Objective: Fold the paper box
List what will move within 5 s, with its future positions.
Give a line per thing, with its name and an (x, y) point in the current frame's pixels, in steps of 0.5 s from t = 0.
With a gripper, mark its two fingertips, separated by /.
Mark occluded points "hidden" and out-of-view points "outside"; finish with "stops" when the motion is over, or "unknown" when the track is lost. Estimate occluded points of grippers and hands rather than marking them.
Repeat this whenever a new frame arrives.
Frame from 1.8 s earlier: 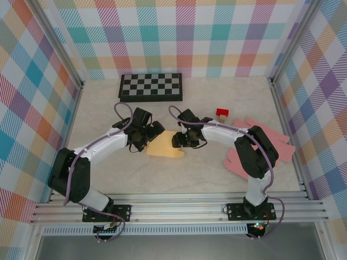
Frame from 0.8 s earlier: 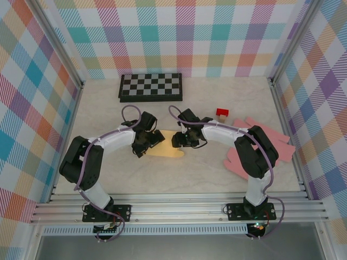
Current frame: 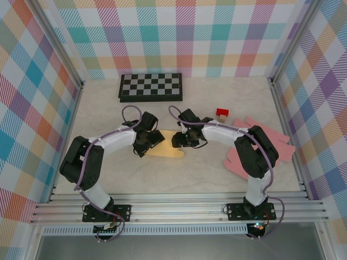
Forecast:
robot's right gripper: (175, 145)/(184, 145) (177, 143)/(186, 143) (180, 145)/(189, 146) (175, 152)/(182, 154) (175, 152)/(180, 153) (175, 152)/(179, 153) (175, 152)/(179, 152) (173, 152)/(177, 152) (175, 149)/(179, 149) stops

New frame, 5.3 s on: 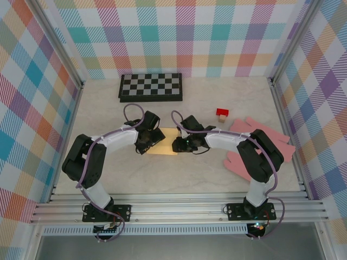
robot's left gripper: (147, 149)/(160, 140) (147, 148)/(160, 139) (147, 148)/(160, 139) (147, 148)/(161, 138) (148, 147)/(161, 138) (149, 146)/(162, 137) (149, 145)/(162, 136) (150, 143)/(162, 135) (148, 145)/(163, 137) (146, 124)/(161, 117) (153, 122)/(166, 120)
robot's right gripper: (174, 149)/(178, 149) (174, 148)/(178, 148) (174, 149)/(179, 149) (176, 152)/(180, 152) (178, 153)/(183, 154) (181, 152)/(183, 153) (179, 146)/(179, 146) (178, 138)/(179, 138) (182, 138)/(182, 139) (186, 129)/(187, 129) (182, 131)/(183, 132)

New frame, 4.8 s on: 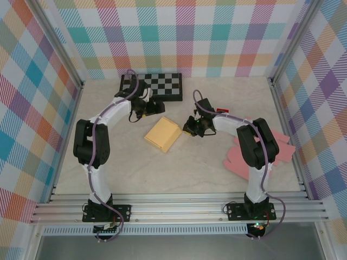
robot's left gripper: (149, 114)/(163, 111) (157, 121)/(169, 118) (161, 124)/(172, 121) (163, 123)/(174, 120) (163, 124)/(175, 120) (148, 138)/(161, 133) (151, 139)/(163, 134) (152, 141)/(164, 134) (151, 139)/(163, 133) (145, 134)/(158, 128) (152, 148)/(166, 137)
robot's right gripper: (184, 131)/(185, 132) (181, 133)/(182, 133) (178, 130)/(179, 131) (179, 128)/(180, 129) (185, 133)/(186, 133) (183, 149)/(184, 150) (170, 152)/(171, 152) (169, 150)/(169, 151) (168, 149)/(169, 150) (177, 142)/(180, 144) (182, 115)/(190, 115)

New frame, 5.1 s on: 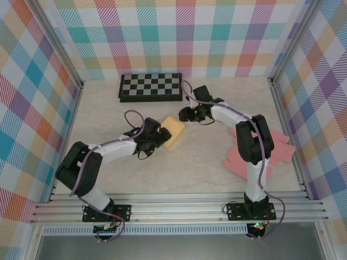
yellow paper box: (169, 133) (162, 130) (150, 126) (137, 133) (132, 135) stops
pink paper box blank: (257, 150) (257, 150) (257, 150) (257, 150) (257, 150) (256, 150) (237, 157) (210, 165) (202, 160) (202, 160) (194, 145)
small wooden block: hidden hidden hidden (222, 118) hidden (222, 118) (216, 117) (214, 118) hidden hidden hidden
robot's left gripper: (154, 147)/(167, 136) (152, 128)/(163, 118) (134, 116)/(144, 106) (123, 102)/(134, 93) (127, 109)/(142, 100) (161, 134)/(179, 130) (160, 138)/(177, 135) (159, 142)/(176, 140) (156, 145)/(170, 142) (170, 145)/(174, 143) (174, 122)/(174, 123)
robot's right gripper: (180, 118)/(188, 118) (177, 124)/(183, 125) (160, 120)/(165, 121) (148, 128)/(153, 131) (181, 122)/(189, 124) (251, 140)/(258, 147) (229, 146)/(237, 153) (202, 157)/(210, 162) (192, 135)/(200, 137) (194, 121)/(201, 120) (192, 114)/(196, 106)

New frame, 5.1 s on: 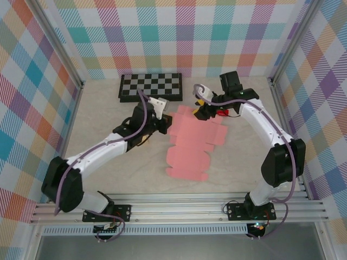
pink paper box blank: (192, 142) (187, 142) (182, 142) (182, 141) (182, 139) (182, 139) (184, 142) (185, 145) (186, 148) stops
robot's left gripper: (172, 118)/(172, 118) (165, 122)/(166, 122) (163, 118)/(163, 118) (162, 117)/(162, 117) (161, 117)/(162, 117) (139, 102)/(149, 102) (162, 105)/(167, 106) (170, 115)/(174, 119) (173, 118)/(177, 124) (174, 121)/(177, 128) (175, 125)/(178, 133)
robot's right gripper: (193, 113)/(196, 105) (195, 117)/(196, 107) (198, 126)/(198, 117) (200, 125)/(200, 119) (201, 121)/(201, 120) (204, 116)/(204, 116) (200, 119)/(200, 119) (201, 122)/(201, 122) stops

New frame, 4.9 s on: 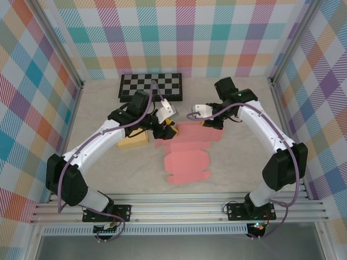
pink paper box blank: (188, 150) (185, 149) (184, 149) (186, 150) (184, 144) (183, 146) (184, 147) (183, 150) (190, 159) (196, 160) (198, 158)
robot's left gripper: (174, 124)/(178, 133) (176, 124)/(179, 132) (178, 121)/(181, 129) (179, 123)/(182, 129) (141, 131)/(150, 132) (156, 143)/(165, 143) (164, 139)/(172, 140) (165, 143)/(173, 144) (141, 128)/(149, 129) (158, 143)/(165, 147) (165, 148)/(173, 152)
robot's right gripper: (202, 123)/(202, 123) (202, 124)/(202, 124) (202, 128)/(202, 127) (202, 127)/(202, 127) (204, 123)/(204, 123) (201, 125)/(201, 125) (200, 125)/(200, 125) (200, 128)/(200, 128) (203, 134)/(203, 133) (200, 130)/(200, 130) (198, 129)/(198, 129)

